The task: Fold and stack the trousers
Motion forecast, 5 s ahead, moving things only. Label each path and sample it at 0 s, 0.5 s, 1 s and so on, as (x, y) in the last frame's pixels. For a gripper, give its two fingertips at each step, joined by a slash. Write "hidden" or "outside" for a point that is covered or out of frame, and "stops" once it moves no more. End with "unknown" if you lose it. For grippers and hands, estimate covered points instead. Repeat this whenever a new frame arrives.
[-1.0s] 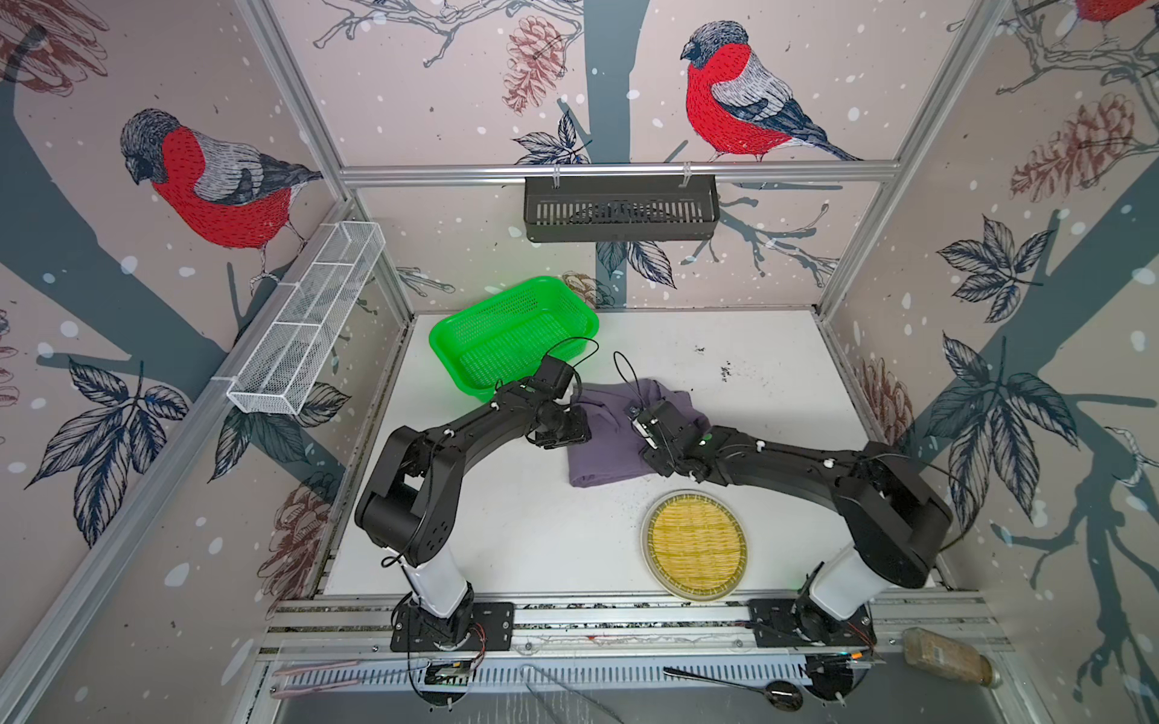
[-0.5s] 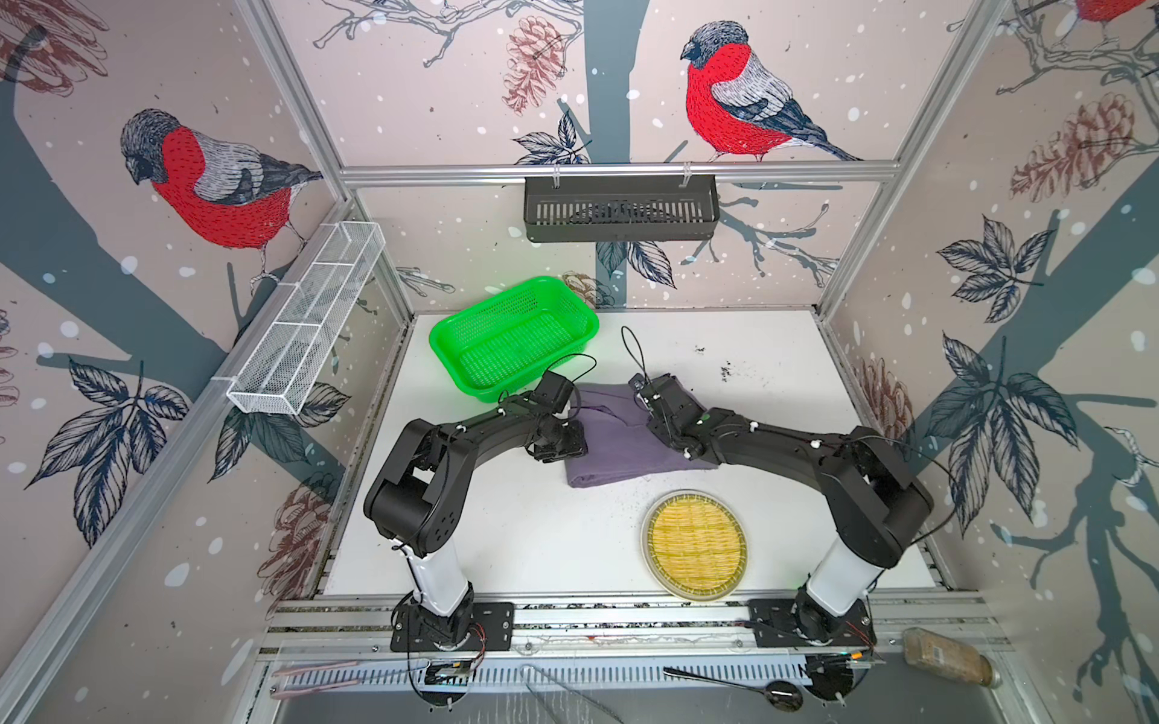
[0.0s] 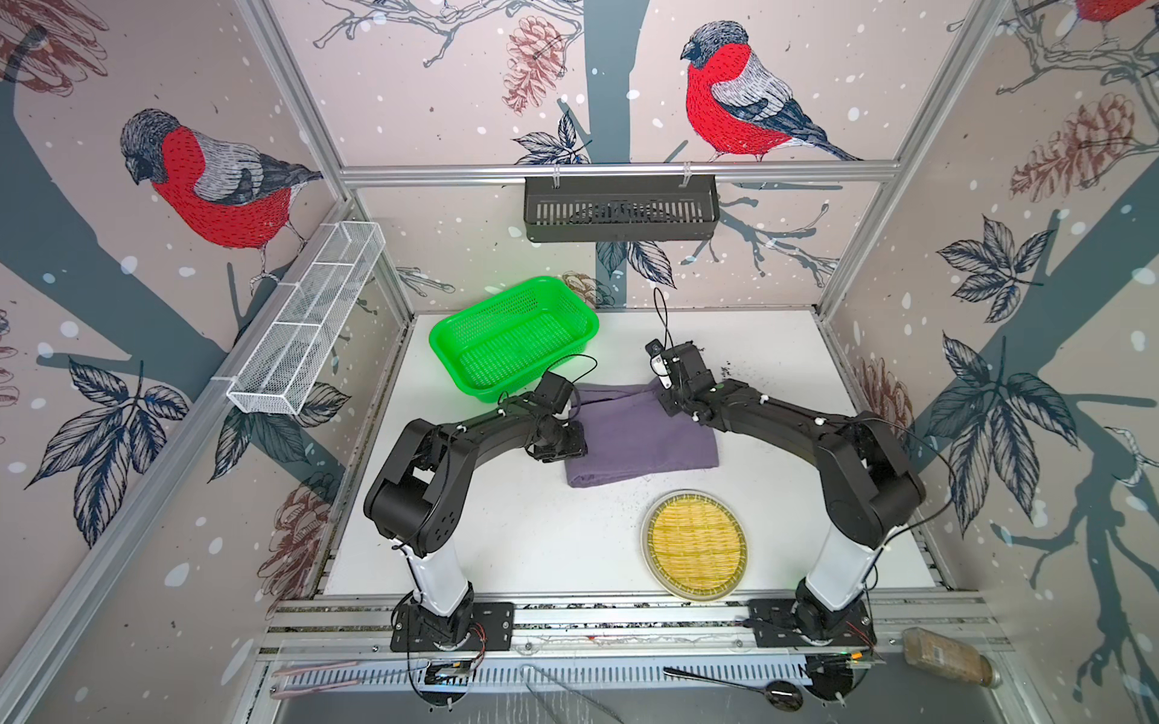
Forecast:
robot's left gripper: (567, 455)/(586, 452) (566, 455)/(585, 453) (566, 446)/(586, 444) (564, 405)/(584, 410) (563, 398)/(575, 406) (568, 402)/(568, 403) (566, 396)/(567, 396) (563, 390)/(564, 390) (557, 385)/(558, 385) (558, 383)/(561, 385) (540, 360)/(558, 369)
robot's right gripper: (669, 381)/(670, 380) (662, 373)/(664, 372) (663, 374)/(676, 369) (665, 355)/(686, 348) (631, 427)/(650, 412) (583, 473)/(600, 449) (567, 488)/(582, 462) (585, 471)/(587, 469) (588, 479)/(589, 478) (579, 499)/(585, 486) (600, 449)/(617, 427)

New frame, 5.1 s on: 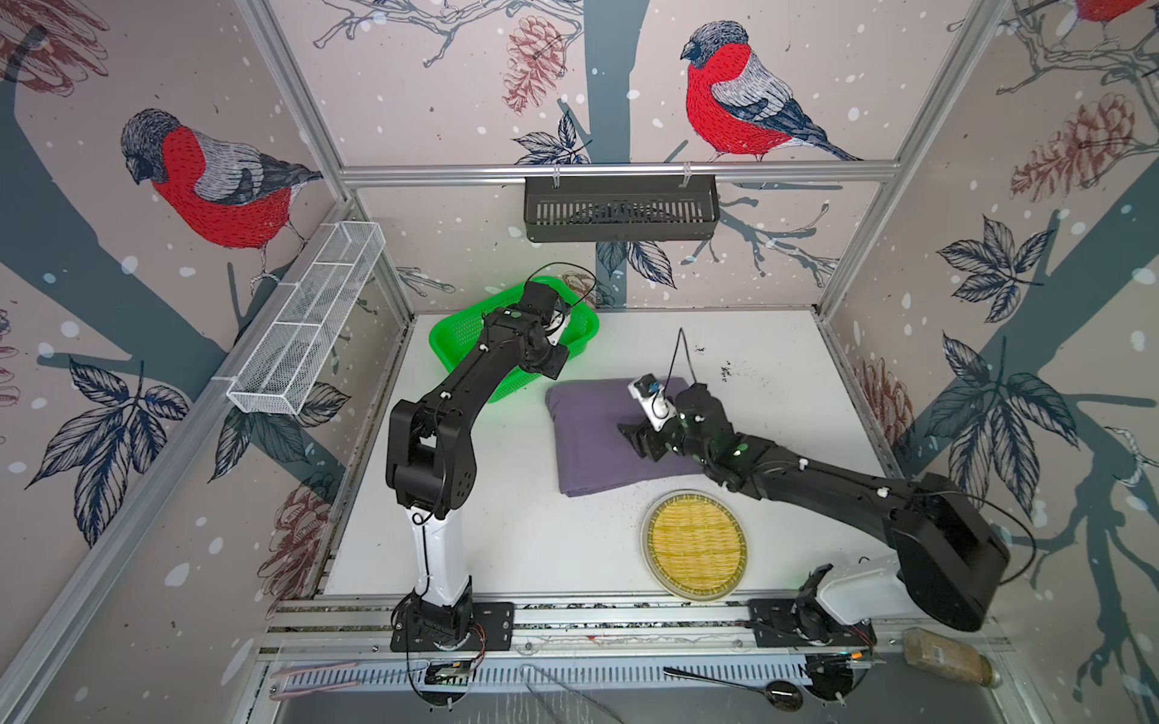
purple folded trousers: (630, 433) (630, 433) (629, 431) (648, 409) (701, 359) (741, 338) (751, 335) stops
robot's left gripper: (540, 359)/(561, 369) (545, 405)/(574, 407) (538, 427)/(566, 424) (536, 421)/(564, 419) (534, 422)/(562, 420) (531, 416)/(560, 414) (532, 418)/(561, 416) (502, 399)/(536, 398) (496, 395)/(529, 392) (495, 392)/(528, 389) (464, 405)/(507, 398)
robot's right gripper: (617, 426)/(638, 408) (669, 394)/(699, 389) (658, 408)/(685, 404) (666, 396)/(684, 394) (736, 350)/(757, 350) (775, 334)/(802, 332) (802, 320)/(835, 318) (762, 329)/(797, 331) (755, 371)/(785, 378) (773, 358)/(802, 367) (763, 359)/(797, 366)

